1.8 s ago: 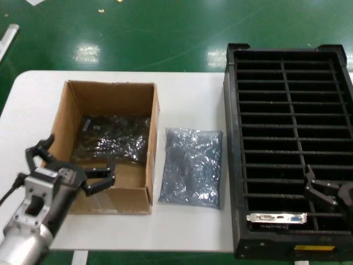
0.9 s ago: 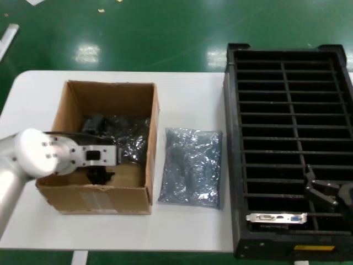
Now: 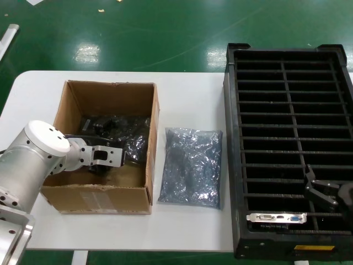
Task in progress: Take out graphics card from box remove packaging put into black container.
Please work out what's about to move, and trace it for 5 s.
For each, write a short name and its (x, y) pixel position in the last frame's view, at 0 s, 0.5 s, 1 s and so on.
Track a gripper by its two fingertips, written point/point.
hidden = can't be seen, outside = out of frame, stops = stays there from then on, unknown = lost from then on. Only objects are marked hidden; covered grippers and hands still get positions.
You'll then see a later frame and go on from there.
graphics card: (109, 139) (109, 136) (109, 133) (108, 122) (107, 113) (108, 114) (112, 122) (112, 130) (111, 135) (109, 134) (106, 122)
translucent anti-static bag: (113, 139) (113, 137) (113, 133) (113, 122) (113, 112) (114, 113) (116, 120) (117, 127) (116, 132) (114, 134) (111, 122)
robot's left gripper: (115, 123)/(111, 159) (114, 124)/(112, 145) (110, 125)/(109, 133) (110, 111)/(109, 114) (107, 88)/(107, 91) (107, 100)/(107, 103) (110, 104)/(110, 106) (116, 120)/(116, 123) (113, 123)/(111, 133) (109, 122)/(108, 129) (108, 111)/(108, 114)

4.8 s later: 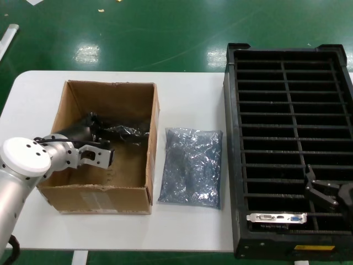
graphics card: (108, 131) (103, 107) (113, 109) (133, 130) (146, 143) stops
translucent anti-static bag: (113, 131) (108, 107) (118, 110) (138, 130) (151, 143) stops
robot's left gripper: (108, 119)/(107, 122) (108, 94)/(108, 97) (89, 76)/(90, 79) (114, 110)/(114, 114) (134, 128)/(134, 131) stops
robot's right gripper: (305, 170)/outside (305, 170)/outside (305, 170)/outside (305, 170)/outside (305, 170)/outside (273, 142)/(332, 129) (229, 150)/(278, 121) (216, 168)/(244, 142) (197, 165)/(208, 152) (191, 157)/(193, 153) (183, 150)/(184, 148)

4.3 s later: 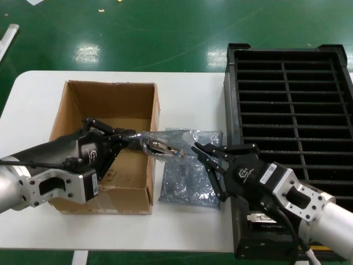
graphics card: (147, 144) (147, 144) (147, 144) (146, 145) (146, 146) (146, 146) (146, 146) (146, 147) (147, 147) (145, 149) (165, 151)
translucent anti-static bag: (152, 144) (152, 144) (152, 144) (150, 145) (149, 146) (148, 147) (147, 148) (147, 148) (147, 145) (141, 151) (145, 145)
robot's right gripper: (192, 157)/(197, 151) (187, 149)/(189, 146) (174, 156)/(175, 153) (168, 161)/(169, 156) (158, 163)/(163, 148) (151, 158)/(158, 142) (157, 157)/(159, 150) (158, 158)/(161, 151) (156, 161)/(159, 153) (155, 165)/(157, 158) (168, 160)/(170, 152)

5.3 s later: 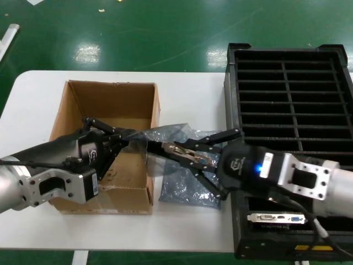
graphics card: (177, 153) (215, 150) (292, 99) (294, 99) (253, 102) (261, 127) (254, 133) (255, 151) (280, 172) (291, 180) (299, 186)
translucent anti-static bag: (147, 145) (156, 137) stops
robot's right gripper: (175, 159)/(178, 151) (221, 160)/(225, 152) (301, 116)/(306, 109) (302, 111)/(308, 104) (261, 112)/(264, 104) (268, 137)/(268, 128) (267, 138)/(267, 129) (262, 155)/(261, 147) (288, 178)/(287, 170) (304, 197)/(303, 189) (307, 193)/(305, 186)

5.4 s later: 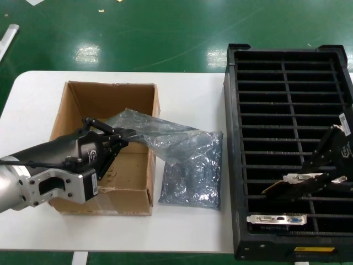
graphics card: (299, 187) (300, 188) (301, 192) (299, 193) (297, 193) (293, 195) (288, 198) (285, 200) (283, 202) stops
robot's right gripper: (308, 194)/(306, 187) (309, 194)/(307, 187) (310, 202)/(307, 194) (309, 198)/(306, 191) (306, 200)/(303, 193) (300, 203)/(297, 195) (289, 206)/(285, 199) (282, 210)/(278, 202) (285, 209)/(277, 193) (279, 174)/(275, 134) (281, 110)/(307, 61)

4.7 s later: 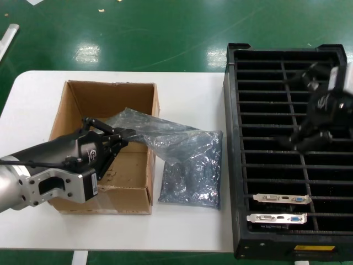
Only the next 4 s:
translucent anti-static bag: (156, 135) (156, 135) (206, 113) (204, 125) (203, 139) (196, 161) (191, 172) stops
robot's left gripper: (134, 128)/(134, 131) (134, 128)/(134, 131) (182, 106)/(184, 109) (188, 126)/(190, 127) (196, 126)/(200, 127) (175, 98)/(191, 100) (101, 21)/(140, 48) (101, 31)/(151, 65) (100, 53)/(155, 85)
robot's right gripper: (274, 139)/(284, 93) (291, 100)/(323, 51) (291, 101)/(325, 50) (291, 101)/(325, 50) (291, 101)/(325, 50) (291, 101)/(325, 50) (291, 101)/(325, 51) (274, 106)/(311, 60) (262, 114)/(305, 75)

